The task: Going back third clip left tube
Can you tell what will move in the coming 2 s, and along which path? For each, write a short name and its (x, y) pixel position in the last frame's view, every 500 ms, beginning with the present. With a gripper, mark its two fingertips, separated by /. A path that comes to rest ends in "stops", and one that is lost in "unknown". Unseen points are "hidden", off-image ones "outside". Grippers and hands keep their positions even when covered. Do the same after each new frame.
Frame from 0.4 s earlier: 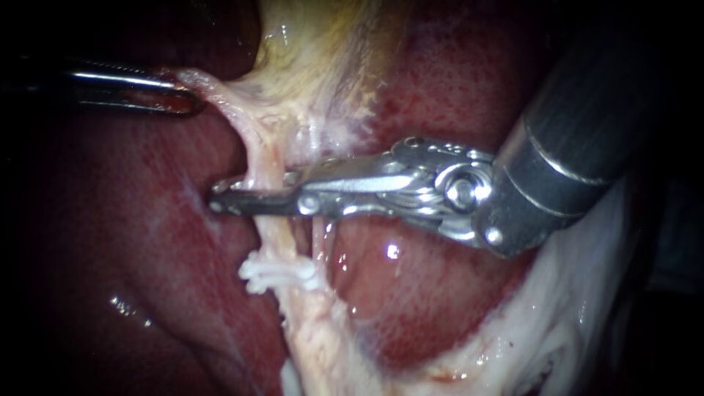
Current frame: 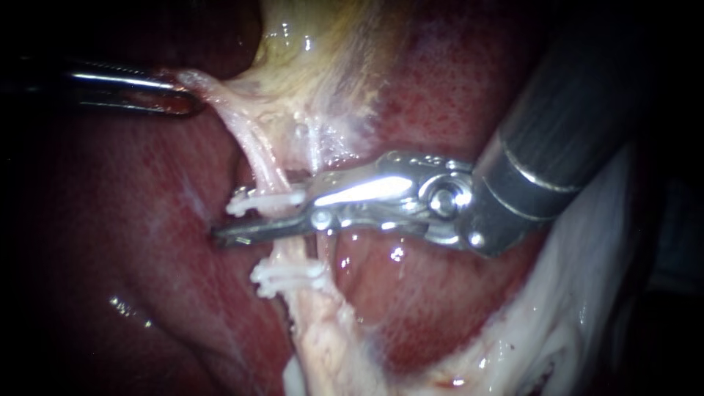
white surgical clip: (265, 201) (263, 201) (262, 201) (270, 203) (292, 207)
white surgical clip: (287, 270) (284, 267) (283, 267) (289, 270) (303, 276)
white surgical clip: (292, 284) (288, 283) (288, 283) (292, 285) (306, 290)
thick pale tube (cystic duct): (283, 218) (278, 216) (277, 216) (284, 217) (304, 222)
thin pink tube (cystic artery): (324, 217) (324, 213) (322, 212) (325, 213) (339, 216)
left gripper: (202, 84)/(199, 106) (202, 85)/(199, 107) (202, 85)/(198, 107) (213, 90)/(209, 112) (241, 99)/(237, 121)
right gripper: (234, 194)/(212, 235) (259, 190)/(261, 240) (365, 190)/(367, 255) (435, 191)/(437, 264) (449, 192)/(451, 266)

